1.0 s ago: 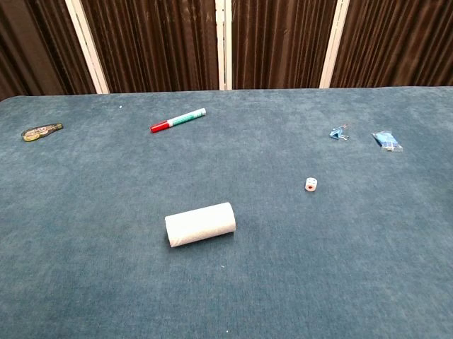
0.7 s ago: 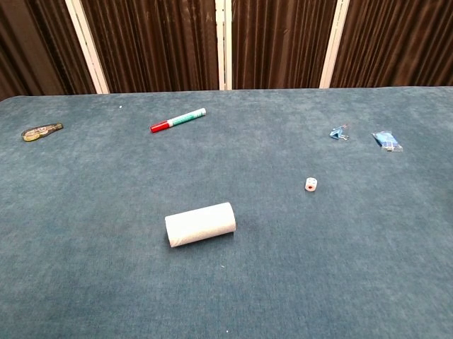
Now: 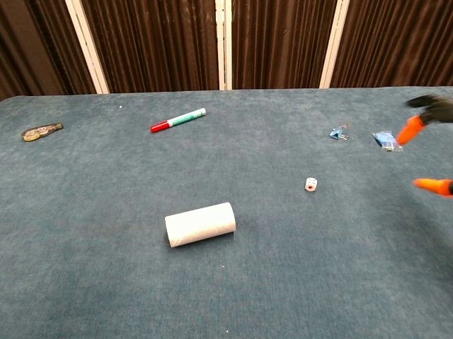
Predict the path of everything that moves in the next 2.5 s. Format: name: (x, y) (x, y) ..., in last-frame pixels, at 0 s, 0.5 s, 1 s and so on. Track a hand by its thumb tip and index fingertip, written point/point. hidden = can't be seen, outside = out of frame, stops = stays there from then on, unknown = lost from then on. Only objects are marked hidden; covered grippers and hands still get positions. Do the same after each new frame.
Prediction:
robot hand with orange fingertips: (415, 182)/(399, 142) (338, 182)/(329, 157) (323, 196)/(316, 169) (309, 197)/(306, 177) (305, 187)/(302, 175) (323, 164)/(315, 136)

